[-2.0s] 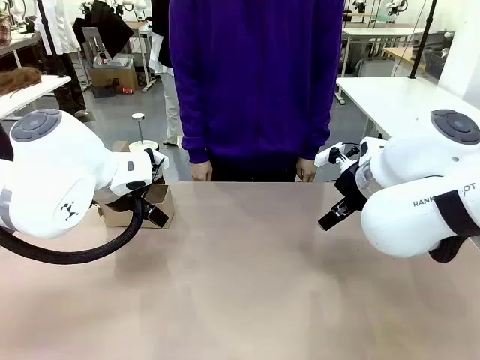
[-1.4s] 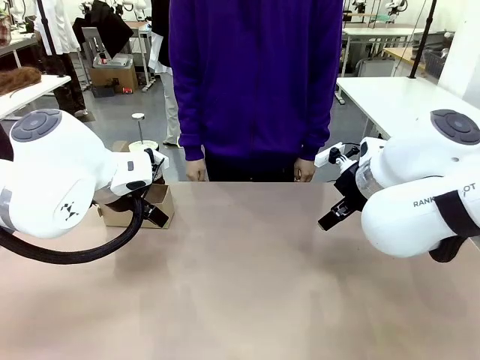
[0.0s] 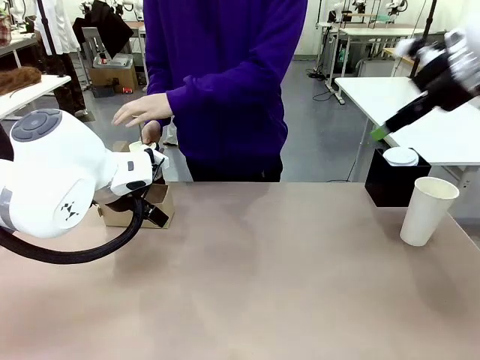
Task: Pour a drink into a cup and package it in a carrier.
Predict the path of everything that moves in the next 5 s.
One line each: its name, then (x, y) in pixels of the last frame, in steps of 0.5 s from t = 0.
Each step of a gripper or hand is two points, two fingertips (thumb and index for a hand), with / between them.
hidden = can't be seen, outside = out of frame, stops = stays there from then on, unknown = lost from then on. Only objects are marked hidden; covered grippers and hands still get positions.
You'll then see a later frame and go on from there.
glass French press: (146, 166) (146, 166) (146, 166) (146, 166) (146, 166) (146, 166) (146, 166) (146, 166) (146, 166) (161, 162) (194, 125)
hand on the left: (145, 142)/(151, 148) (145, 141)/(152, 148) (146, 141)/(153, 149) (146, 141)/(153, 149) (146, 141)/(153, 150) (147, 142)/(153, 151) (147, 142)/(153, 151) (147, 142)/(153, 151) (148, 142)/(154, 151) (160, 138)/(165, 148) (192, 97)/(194, 108)
hand on the right: (126, 126)/(113, 123) (123, 133)/(109, 131) (126, 140)/(110, 140) (125, 141)/(109, 141) (126, 142)/(111, 141) (130, 147)/(115, 143) (134, 148)/(120, 142) (136, 149)/(122, 143) (138, 150)/(123, 144) (149, 141)/(133, 137) (189, 93)/(178, 93)
robot's right gripper: (397, 123)/(379, 133) (446, 128)/(446, 140) (441, 146)/(443, 157) (458, 153)/(462, 163) outside (462, 195)/(468, 213) (446, 198)/(448, 214) (435, 199)/(436, 215) (419, 204)/(421, 219) (406, 203)/(407, 215) (406, 202)/(407, 213)

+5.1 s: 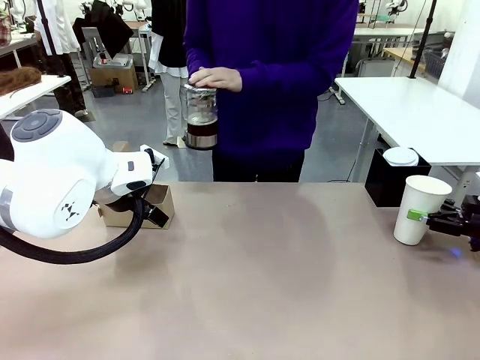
white paper cup: (421, 210) (395, 182) (334, 153) (294, 159) (285, 166) stops
glass French press: (201, 116) (205, 105) (199, 114) (211, 113) (234, 116) (255, 124) (257, 125) (257, 122) (258, 120) (260, 118) (262, 116)
hand on the left: (199, 87)/(201, 98) (203, 77)/(205, 88) (194, 83)/(197, 96) (204, 82)/(203, 96) (226, 85)/(224, 99) (250, 93)/(247, 106) (261, 95)/(258, 107) (269, 92)/(265, 105) (274, 90)/(270, 103) (279, 88)/(274, 101) (286, 85)/(280, 99)
hand on the right: (199, 82)/(189, 82) (206, 70)/(196, 67) (200, 80)/(190, 76) (217, 78)/(207, 73) (243, 77)/(241, 81) (262, 80)/(275, 96) (270, 88)/(284, 104) (274, 92)/(289, 108) (276, 91)/(292, 109) (278, 90)/(294, 110) (281, 92)/(296, 111)
robot's right gripper: (406, 202)/(408, 213) (394, 171)/(389, 178) (326, 146)/(315, 152) (287, 153)/(276, 160) (282, 161)/(271, 167) stops

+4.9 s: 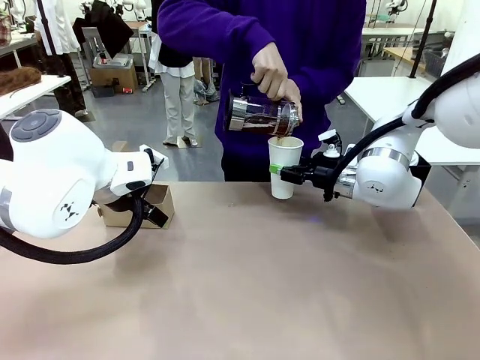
glass French press: (262, 115) (262, 117) (260, 116) (260, 117) (255, 126) (244, 132) (190, 144) (143, 164) (141, 168) stops
hand on the left: (286, 85)/(279, 98) (288, 87)/(282, 100) (285, 86)/(278, 101) (280, 86)/(274, 100) (257, 95)/(253, 107) (238, 105)/(232, 115) (190, 115)/(190, 126) (152, 138)/(155, 149) (156, 149)/(161, 157) (212, 179)/(207, 184) (232, 178)/(227, 184)
hand on the right: (281, 92)/(295, 111) (282, 93)/(297, 112) (281, 92)/(295, 112) (277, 91)/(293, 109) (261, 87)/(278, 103) (239, 89)/(244, 101) (195, 111)/(180, 113) (156, 133)/(144, 136) (205, 138)/(205, 145) (322, 151)/(328, 155) (380, 138)/(392, 146)

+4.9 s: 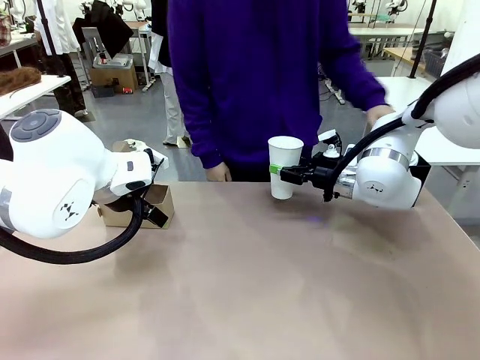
white plastic cup lid: (401, 155) (401, 155) hidden hidden (288, 142) stops
hand on the left: (229, 179)/(224, 184) (243, 175)/(241, 180) (261, 168)/(263, 177) (267, 158)/(269, 187) (272, 153)/(274, 188) (272, 153)/(275, 186) (247, 150)/(250, 180) (185, 144)/(190, 162) (133, 139)/(140, 147) (136, 139)/(142, 148) (192, 175)/(189, 182)
hand on the right: (373, 133)/(384, 141) (402, 150)/(415, 159) (393, 141)/(406, 149) (324, 135)/(330, 146) (277, 134)/(281, 146) (271, 137)/(280, 148) (278, 143)/(289, 152) (297, 154)/(304, 162) (311, 162)/(315, 169) (305, 165)/(309, 173) (305, 164)/(309, 172)

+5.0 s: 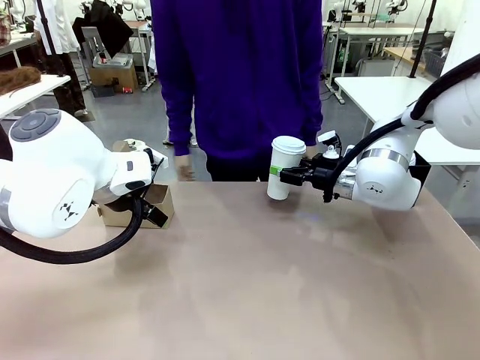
white paper cup: (284, 169) (284, 169) (295, 138) (317, 94) (321, 92) stops
glass French press: (141, 168) (141, 168) (143, 167) (209, 152) (285, 126) (353, 100) (373, 84) hidden hidden hidden hidden
white plastic cup lid: (289, 145) (289, 145) (299, 110) (323, 56) (327, 52) (330, 49) stops
hand on the left: (192, 175)/(189, 182) (126, 137)/(137, 146) (143, 140)/(149, 148) (201, 120)/(208, 124) (275, 98)/(280, 105) (335, 80)/(338, 89) outside outside outside outside outside
hand on the right: (305, 164)/(309, 172) (307, 166)/(312, 174) (311, 175)/(313, 181) (310, 166)/(310, 172) outside outside outside outside outside outside outside
robot's left gripper: (164, 224)/(139, 208) (164, 224)/(139, 208) (164, 224)/(139, 208) (164, 224)/(139, 208) (164, 224)/(139, 208) (164, 224)/(139, 208) (164, 224)/(139, 208) (154, 204)/(127, 189) (126, 157)/(92, 145) (136, 150)/(101, 144) (140, 156)/(111, 152)
robot's right gripper: (281, 163)/(270, 169) (281, 163)/(270, 169) (289, 136)/(278, 142) (308, 91)/(296, 98) (315, 88)/(306, 93) stops

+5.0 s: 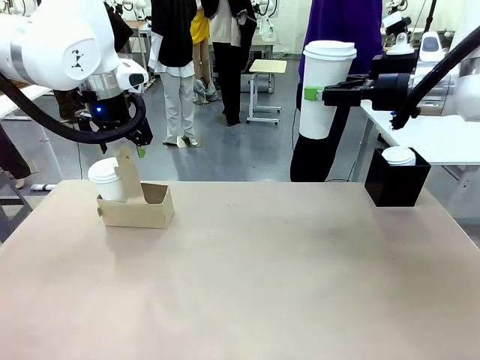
brown cardboard cup carrier: (135, 198) (135, 198) (135, 198) (134, 199) (131, 193) (156, 182) (208, 206) (234, 241) (245, 262) stops
white lidded coffee cup: (112, 187) (112, 187) (112, 187) (110, 188) (107, 182) (129, 168) (181, 193) (210, 227) (222, 247) stops
hand on the left: outside outside outside outside (293, 99)/(291, 108) (261, 101)/(259, 109) outside outside outside (191, 138)/(188, 144) (192, 140)/(188, 146)
hand on the right: outside outside outside (337, 110)/(340, 113) outside outside (287, 109)/(291, 112) (287, 119)/(290, 123) (287, 125)/(289, 130) outside outside
robot's left gripper: (140, 156)/(111, 152) (133, 157)/(116, 155) (127, 157)/(123, 156) (124, 158)/(124, 158) (122, 150)/(121, 149) (143, 124)/(142, 124) (205, 154)/(204, 154) (240, 189)/(239, 189) (247, 213)/(246, 213) (249, 211)/(249, 211) (268, 205)/(229, 203)

